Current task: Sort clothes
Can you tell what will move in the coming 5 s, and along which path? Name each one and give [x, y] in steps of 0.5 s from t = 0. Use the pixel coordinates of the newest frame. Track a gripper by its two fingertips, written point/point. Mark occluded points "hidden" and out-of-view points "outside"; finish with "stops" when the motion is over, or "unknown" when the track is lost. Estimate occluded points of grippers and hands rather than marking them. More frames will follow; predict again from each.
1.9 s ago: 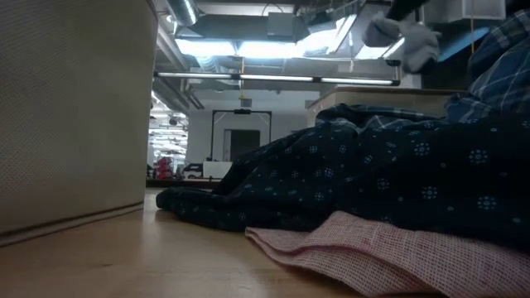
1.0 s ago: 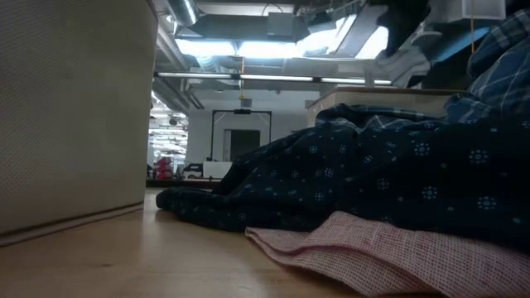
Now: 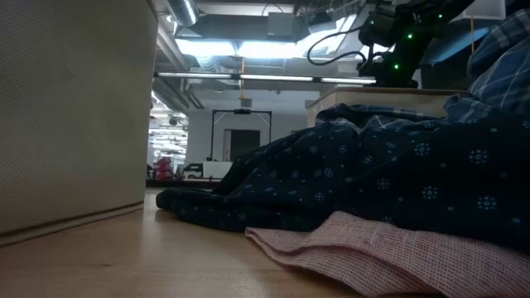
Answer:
gray sock: hidden hidden hidden hidden hidden hidden hidden hidden [357, 60] [379, 56] hidden
right gripper: [377, 129]/[397, 131] [365, 90]/[388, 86] [353, 50]/[379, 42] [364, 30]/[373, 60] [392, 113]/[407, 115] [392, 153]/[424, 157] [398, 168]/[412, 170] [392, 156]/[400, 157] [358, 70]/[365, 70] [369, 47]/[375, 48] [373, 103]/[381, 104]

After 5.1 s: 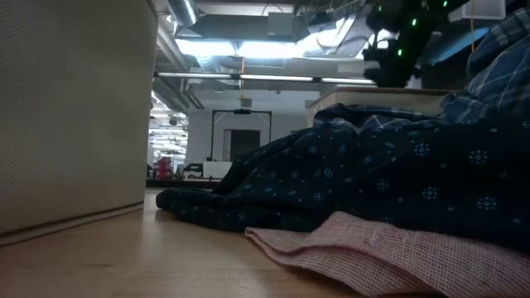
black garment: hidden hidden hidden hidden hidden hidden hidden [468, 53] [430, 48] [417, 41] [398, 37]
blue plaid garment: [465, 95] [465, 95] [465, 95] [465, 95] [465, 95] [465, 95] [460, 94] [452, 91] [435, 90] [413, 93] [401, 98]
pink woven cloth: [399, 259] [399, 259] [399, 259] [399, 259] [399, 259] [399, 259] [396, 260] [391, 261] stops
right gripper: [373, 117]/[381, 118] [372, 126]/[389, 127] [383, 100]/[395, 102] [411, 61]/[423, 69] [452, 29]/[492, 37] [481, 89]/[519, 97] [494, 82]/[510, 86] [496, 35]/[505, 37] outside outside outside

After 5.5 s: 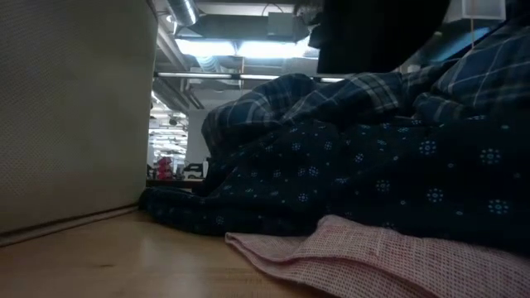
black garment: [379, 33] [393, 46] [369, 73] hidden hidden hidden hidden hidden hidden hidden hidden
right gripper: outside outside [362, 33]/[369, 35] [348, 71]/[355, 73] [334, 108]/[341, 112] [349, 128]/[369, 132] [354, 108]/[375, 111] [345, 55]/[353, 64] [376, 17]/[383, 24] [419, 23]/[433, 25] [438, 46]/[461, 41]

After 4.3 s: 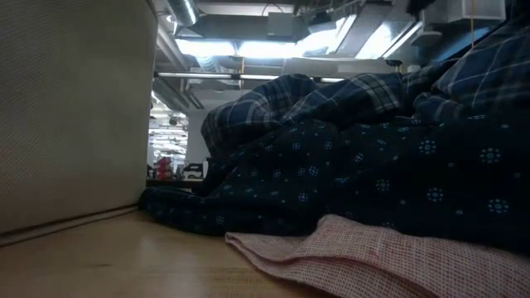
blue plaid garment: [389, 103] [389, 103] [389, 103] [389, 103] [388, 103] [380, 119] [388, 113] [395, 96] [384, 76] [378, 81] [373, 77]
pink woven cloth: [388, 262] [388, 262] [388, 262] [388, 262] [388, 262] [388, 262] [381, 252] [374, 243] stops
left gripper: outside outside outside [203, 41]/[258, 25] [203, 41]/[258, 25] [203, 41]/[258, 26] [202, 43]/[259, 26] [202, 42]/[260, 23] [211, 35]/[270, 16] [227, 49]/[288, 29] [255, 60]/[303, 39]
right gripper: [407, 12]/[417, 22] [436, 38]/[455, 30] [441, 58]/[470, 58] [446, 77]/[485, 85] [413, 86]/[452, 99] [374, 123]/[399, 132] [375, 123]/[392, 128] [379, 90]/[391, 93] [363, 29]/[373, 32] [350, 36]/[361, 39] [340, 31]/[350, 34]

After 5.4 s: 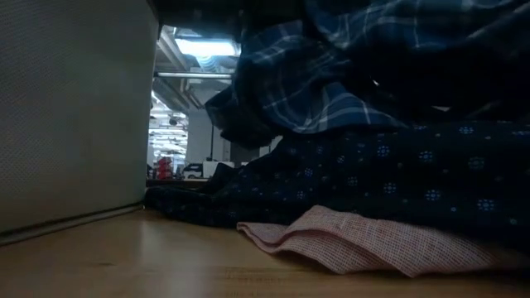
blue plaid garment: [373, 73] [373, 73] [380, 64] [382, 61] [360, 86] [304, 101] [226, 106] [206, 114] stops
left gripper: [287, 36]/[311, 25] [293, 23]/[309, 17] outside outside outside outside outside outside outside outside outside
right gripper: outside outside outside outside outside [375, 53]/[388, 61] [391, 64]/[407, 75] [399, 73]/[409, 84] [402, 85]/[410, 94] stops

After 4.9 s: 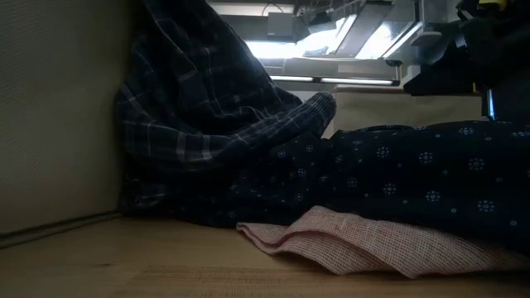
blue plaid garment: [206, 114] [206, 114] [206, 114] [206, 115] [200, 118] [189, 125] [202, 114] [219, 100] [210, 100] [183, 104] [172, 98]
left gripper: outside outside outside [242, 74]/[284, 84] [229, 138]/[261, 145] [225, 173]/[245, 175] [226, 132]/[241, 134] [224, 68]/[235, 70] [206, 18]/[218, 20] outside outside
right gripper: [402, 86]/[411, 94] [402, 94]/[411, 101] [402, 95]/[411, 101] [402, 96]/[411, 101] [402, 96]/[411, 102] [402, 97]/[411, 103] [402, 97]/[411, 103] stops

